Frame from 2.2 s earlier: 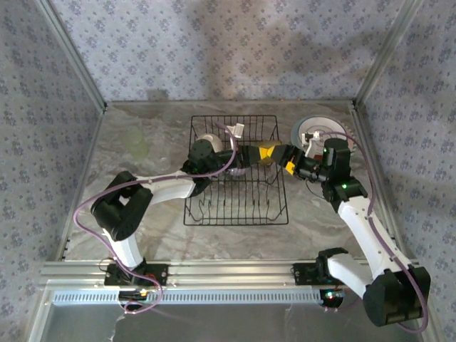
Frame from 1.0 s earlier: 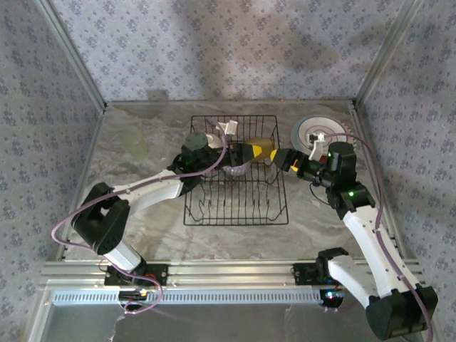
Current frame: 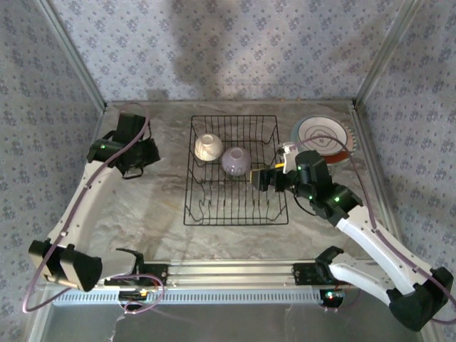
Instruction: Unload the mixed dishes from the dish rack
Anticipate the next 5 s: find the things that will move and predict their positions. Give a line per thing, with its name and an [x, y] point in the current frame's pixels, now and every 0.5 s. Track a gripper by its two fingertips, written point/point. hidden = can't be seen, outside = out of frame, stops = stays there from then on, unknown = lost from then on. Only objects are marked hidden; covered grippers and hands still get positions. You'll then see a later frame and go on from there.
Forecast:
robot's left gripper: [149, 155]/[150, 155] [140, 174]/[142, 173] [146, 171]/[147, 171] [147, 171]/[149, 171] [148, 171]/[149, 171] [149, 173]/[150, 172] [148, 174]/[152, 173] [141, 167]/[157, 162] [135, 156]/[160, 147] [145, 147]/[170, 139] [175, 156]/[200, 154]
robot's right gripper: [253, 172]/[275, 167] [249, 182]/[271, 173] [253, 188]/[274, 178] [253, 188]/[274, 178] [254, 189]/[275, 179] [254, 190]/[275, 179] [253, 192]/[274, 181] [253, 192]/[274, 181] [253, 193]/[274, 183] [250, 192]/[272, 183] [248, 185]/[271, 178]

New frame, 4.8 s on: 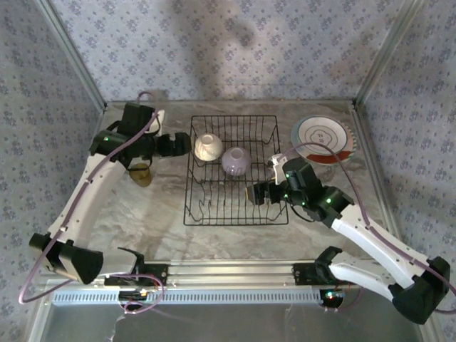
robot's left gripper: [162, 150]/[187, 145] [186, 165]/[209, 165] [190, 163]/[208, 168] [187, 171]/[204, 178] [189, 172]/[206, 178] [189, 172]/[206, 177] [193, 174]/[210, 177] [194, 174]/[211, 175] [195, 173]/[212, 174] [198, 173]/[216, 172] [212, 164]/[227, 163]
robot's right gripper: [249, 189]/[272, 181] [248, 177]/[272, 173] [242, 163]/[266, 159] [233, 150]/[256, 145] [228, 154]/[250, 148] [223, 159]/[245, 152] [221, 162]/[243, 154] [220, 163]/[241, 156] [221, 162]/[240, 156] [230, 158]/[248, 155] [237, 151]/[251, 153]

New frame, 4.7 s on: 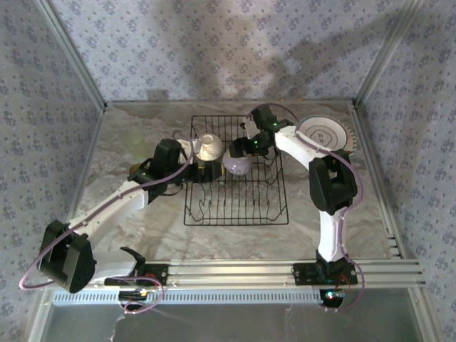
purple bowl: [237, 161] [240, 159] [243, 158] [245, 156] [245, 155] [246, 153] [244, 153] [239, 156] [235, 151] [218, 142] [193, 159]
robot's left gripper: [204, 171]/[222, 169] [219, 162]/[231, 160] [223, 157]/[231, 154] [230, 156]/[237, 152] [238, 152]/[242, 149] [241, 149]/[242, 146] [243, 148]/[244, 146] [242, 148]/[242, 148] [242, 143]/[242, 143] [221, 134]/[221, 134] [173, 163]/[174, 163]
robot's right gripper: [233, 155]/[249, 154] [240, 149]/[253, 153] [243, 147]/[253, 154] [244, 146]/[254, 154] [245, 144]/[254, 153] [246, 142]/[253, 151] [245, 138]/[253, 151] [247, 138]/[258, 150] [253, 135]/[271, 142] [261, 143]/[284, 145] [265, 160]/[290, 158]

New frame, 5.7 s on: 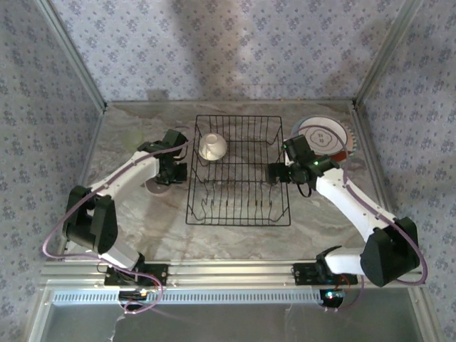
purple bowl: [158, 183] [171, 183] [182, 180] [193, 178] [191, 177] [188, 176] stops
cream patterned bowl: [212, 147] [214, 147] [222, 146] [231, 145] [230, 145] [229, 145] [229, 145] [232, 145] [234, 146] stops
black wire dish rack: [239, 171] [241, 171] [250, 170] [262, 170] [260, 170] [259, 170] [257, 170] [259, 171] [262, 171] [267, 171] [269, 172]
robot's left gripper: [177, 180]/[177, 180] [187, 181]/[188, 181] [198, 179]/[198, 179] [208, 177]/[208, 177] [202, 175]/[203, 175] [202, 174]/[203, 175] [198, 173]/[202, 173] [198, 174]/[204, 174] [202, 174]/[208, 175] [196, 180]/[204, 181] [205, 171]/[217, 172]
robot's right gripper: [270, 175]/[296, 173] [278, 173]/[301, 175] [285, 172]/[304, 175] [293, 171]/[312, 176] [290, 166]/[312, 171] [284, 167]/[308, 171] [276, 172]/[302, 174] [281, 163]/[307, 166] [279, 162]/[305, 164] [255, 155]/[279, 153] [235, 142]/[258, 140]

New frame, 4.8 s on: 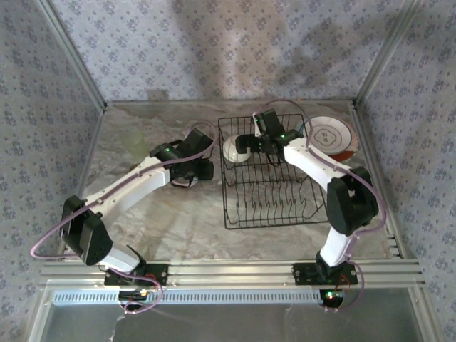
cream patterned bowl: [237, 148] [237, 148] [237, 148] [237, 149] [245, 153] [250, 157] [251, 158] [253, 159] [254, 159] [256, 159] [258, 158]
robot's left gripper: [197, 172]/[208, 173] [214, 175]/[225, 175] [221, 177]/[230, 177] [224, 178]/[232, 178] [225, 178]/[232, 178] [225, 178]/[233, 178] [225, 178]/[233, 178] [225, 178]/[233, 178] [225, 177]/[233, 177] [218, 171]/[233, 171] [233, 163]/[245, 163]
robot's right gripper: [241, 145]/[264, 142] [230, 141]/[252, 138] [226, 143]/[247, 139] [226, 145]/[248, 141] [233, 151]/[255, 147] [241, 152]/[264, 149] [242, 155]/[264, 152] [242, 158]/[264, 154] [245, 155]/[263, 153] [251, 155]/[267, 155] [257, 150]/[270, 155]

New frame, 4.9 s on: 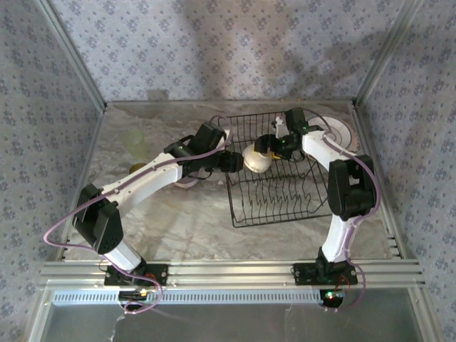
cream patterned bowl: [257, 158] [261, 156] [263, 155] [265, 154] [265, 152] [266, 150] [259, 154] [256, 157] [256, 156] [258, 153] [262, 147]
robot's left gripper: [229, 164]/[241, 164] [243, 160]/[252, 160] [246, 159]/[254, 158] [251, 158]/[259, 157] [257, 157]/[264, 155] [262, 153]/[265, 152] [264, 152]/[266, 151] [263, 154]/[263, 154] [262, 154]/[262, 154] [262, 153]/[262, 153] [270, 147]/[270, 147]
robot's right gripper: [255, 151]/[270, 155] [262, 147]/[272, 155] [266, 146]/[273, 157] [267, 145]/[274, 156] [268, 143]/[273, 155] [270, 141]/[274, 153] [270, 138]/[273, 151] [267, 137]/[271, 153] [269, 139]/[277, 154] [274, 142]/[289, 155] [281, 144]/[300, 153]

